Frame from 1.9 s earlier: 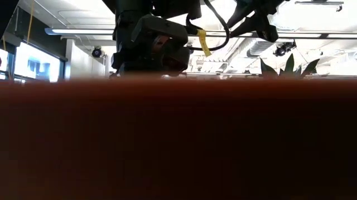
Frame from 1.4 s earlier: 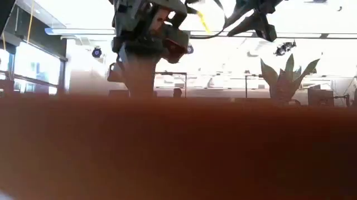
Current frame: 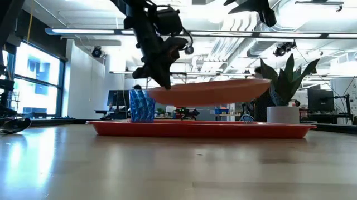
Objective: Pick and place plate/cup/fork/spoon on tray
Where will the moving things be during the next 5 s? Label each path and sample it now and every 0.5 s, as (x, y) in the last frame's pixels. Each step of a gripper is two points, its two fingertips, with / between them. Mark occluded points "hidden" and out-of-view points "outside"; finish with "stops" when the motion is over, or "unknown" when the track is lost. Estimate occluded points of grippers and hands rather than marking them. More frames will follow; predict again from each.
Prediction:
orange plate: (209, 93) (201, 100) (205, 102) (205, 105) (202, 107) (199, 109) (199, 114) (198, 117) (195, 120) stops
robot's left gripper: (168, 90)/(168, 90) (166, 91)/(166, 91) (165, 92)/(165, 92) (156, 94)/(156, 94) (155, 94)/(155, 94) (150, 95)/(151, 95) (154, 106)/(154, 106) (147, 110)/(148, 110) (146, 111)/(150, 111) (142, 96)/(146, 95) (120, 69)/(123, 69)
robot's right gripper: (224, 6)/(227, 13) (225, 9)/(228, 15) (225, 16)/(228, 21) (223, 18)/(226, 23) stops

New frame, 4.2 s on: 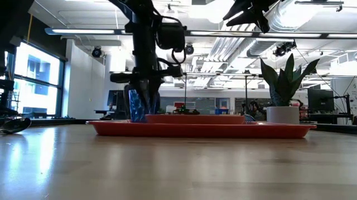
robot's left gripper: (147, 108)/(151, 108) (135, 83)/(138, 83) (104, 65)/(108, 65) (58, 65)/(63, 65) (26, 89)/(32, 90) (4, 124)/(12, 124) outside outside outside/(1, 128) (2, 132)/(10, 132) outside/(5, 136)

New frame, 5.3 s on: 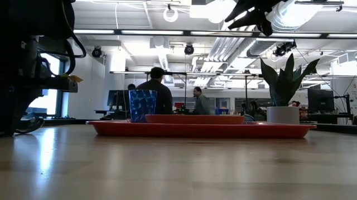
grey spoon: (17, 126) (23, 123) (49, 90) (66, 38) hidden hidden (99, 9) (81, 30) (87, 42) (101, 45) (117, 48)
robot's left gripper: outside/(0, 139) (17, 130)/(17, 130) (61, 97)/(61, 96) (103, 33)/(103, 33) outside outside (103, 3)/(103, 3) (98, 31)/(98, 31) (101, 51)/(101, 51) (107, 52)/(107, 52) (126, 53)/(126, 53)
robot's right gripper: (226, 22)/(228, 28) (225, 21)/(228, 27) (227, 10)/(229, 18) outside/(236, 2) outside outside outside/(198, 8) outside/(176, 17) (163, 19)/(173, 41) (161, 22)/(171, 44) (161, 28)/(171, 48)

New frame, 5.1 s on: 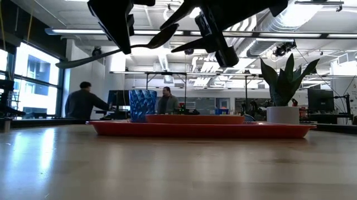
grey spoon: (120, 48) (119, 49) (118, 49) (121, 47) (127, 58) (125, 62) (134, 65) (173, 62) (194, 62) (218, 58) (237, 64)
robot's left gripper: (127, 52)/(127, 52) (128, 53)/(128, 53) (128, 53)/(128, 52) (128, 54)/(127, 51) (134, 39)/(132, 31) (137, 29)/(136, 20) (125, 32)/(123, 24) (131, 39)/(131, 32) (139, 47)/(140, 41) (142, 51)/(144, 47) (143, 52)/(145, 48)
robot's right gripper: (162, 31)/(172, 50) (166, 40)/(170, 47) (170, 48)/(171, 48) (172, 51)/(172, 51) (176, 59)/(176, 59) (177, 64)/(177, 64) (182, 67)/(182, 67) (204, 64)/(204, 64) (218, 64)/(218, 64) (229, 52)/(229, 52) (239, 58)/(239, 58)

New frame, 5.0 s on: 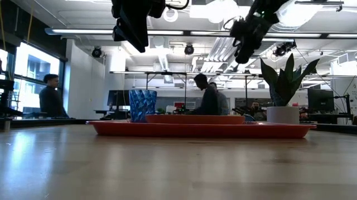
grey spoon: (237, 64) (251, 81) (254, 88) (253, 97) (253, 109) (249, 113) (245, 118) (244, 121) stops
robot's right gripper: (239, 58)/(239, 58) (244, 73)/(244, 73) (245, 76)/(245, 76) (240, 86)/(240, 86) (238, 99)/(238, 99) (237, 110)/(237, 110) (234, 114)/(234, 114) (233, 118)/(233, 118) (233, 121)/(233, 121) stops

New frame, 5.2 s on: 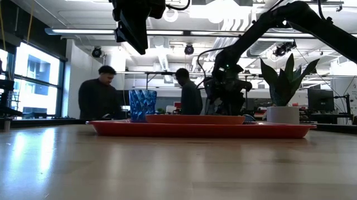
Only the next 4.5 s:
robot's left gripper: (143, 54)/(145, 50) (143, 54)/(145, 50) (143, 54)/(145, 50) (128, 57)/(128, 54) (118, 34)/(117, 30) (105, 27)/(103, 22) (96, 26)/(94, 22) (95, 27)/(93, 22) (97, 26)/(95, 21) (98, 25)/(96, 20)
robot's right gripper: (234, 120)/(232, 122) (229, 117)/(228, 119) (214, 96)/(213, 98) (226, 88)/(226, 91) (217, 64)/(217, 68) (203, 63)/(204, 66) (212, 67)/(213, 69) (236, 69)/(237, 69) (263, 84)/(265, 84) (256, 109)/(259, 110)

